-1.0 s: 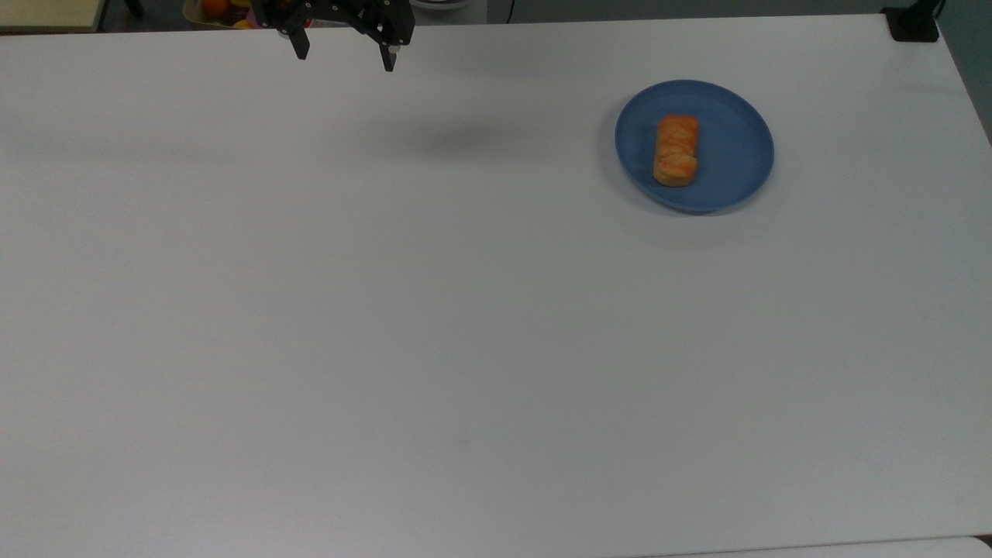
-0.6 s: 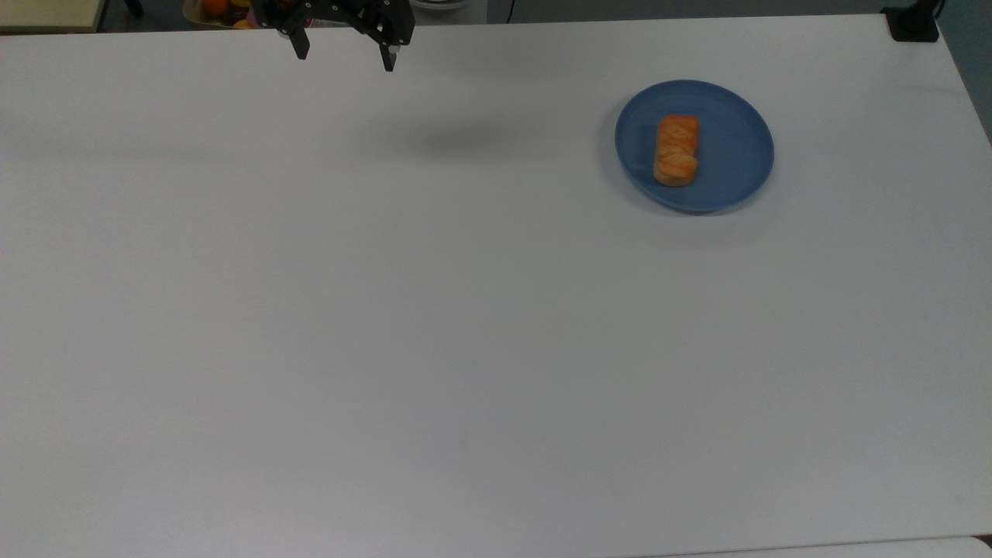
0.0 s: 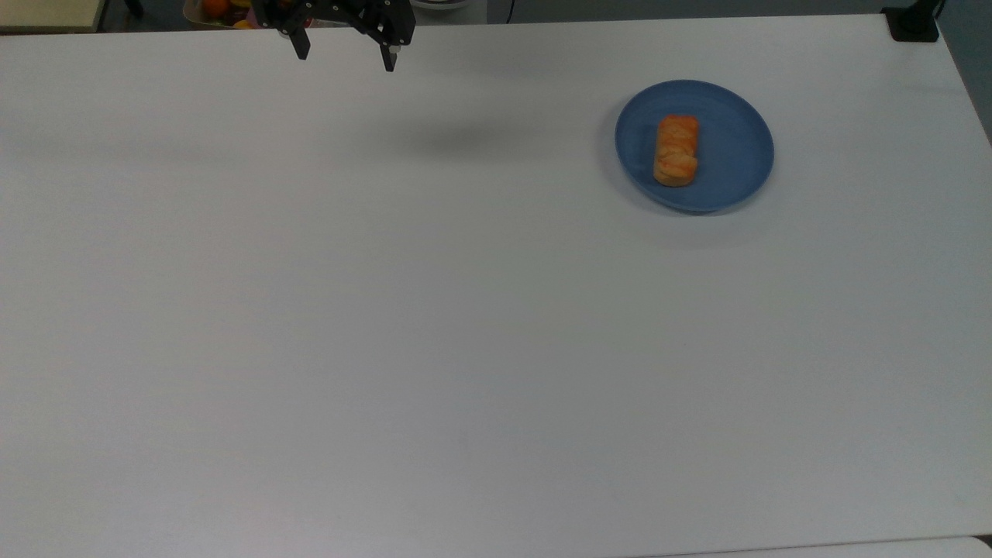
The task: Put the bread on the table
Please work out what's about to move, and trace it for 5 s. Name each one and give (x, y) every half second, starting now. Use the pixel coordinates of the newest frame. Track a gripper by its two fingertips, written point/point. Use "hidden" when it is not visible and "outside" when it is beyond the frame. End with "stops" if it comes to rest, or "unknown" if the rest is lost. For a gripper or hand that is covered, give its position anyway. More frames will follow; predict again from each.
golden-brown bread roll: (676, 150) (676, 150) (676, 150) (676, 150) (676, 150) (676, 150) (676, 150) (682, 153) (686, 137) (629, 132) (461, 161)
gripper: (308, 55)/(387, 66) (330, 58)/(410, 66) (478, 45)/(562, 48) (597, 51)/(677, 48) (659, 100)/(732, 99) (658, 120)/(722, 126) (649, 145)/(707, 153) (671, 155)/(692, 157) (679, 142)/(694, 144) (637, 122)/(649, 123) (451, 163)/(465, 163)

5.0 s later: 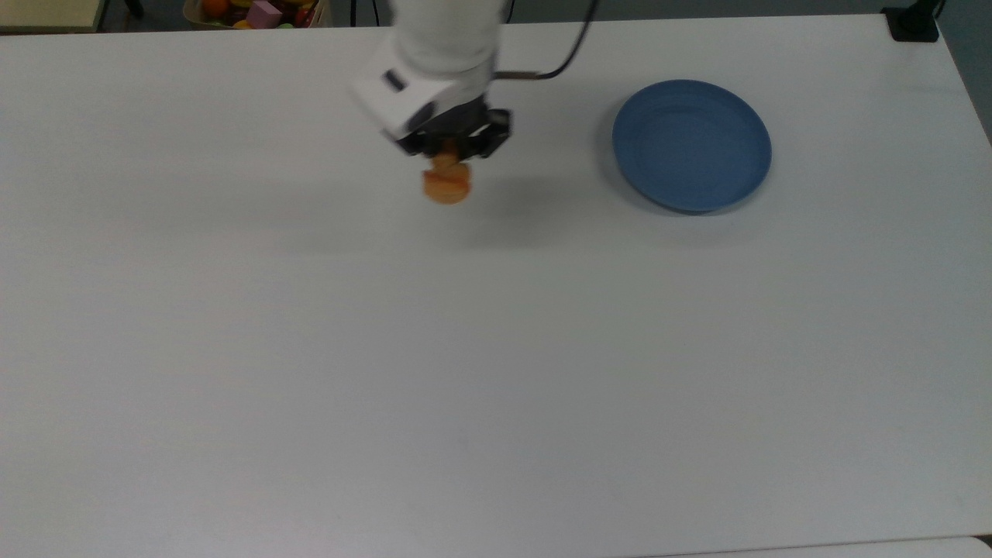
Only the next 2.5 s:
golden-brown bread roll: (446, 164) (362, 250) (358, 278) (366, 284) stops
gripper: (439, 166)/(453, 167) (350, 254)/(360, 255) (347, 280)/(367, 281) (328, 281)/(385, 283) (325, 279)/(394, 281) (315, 192)/(390, 209)

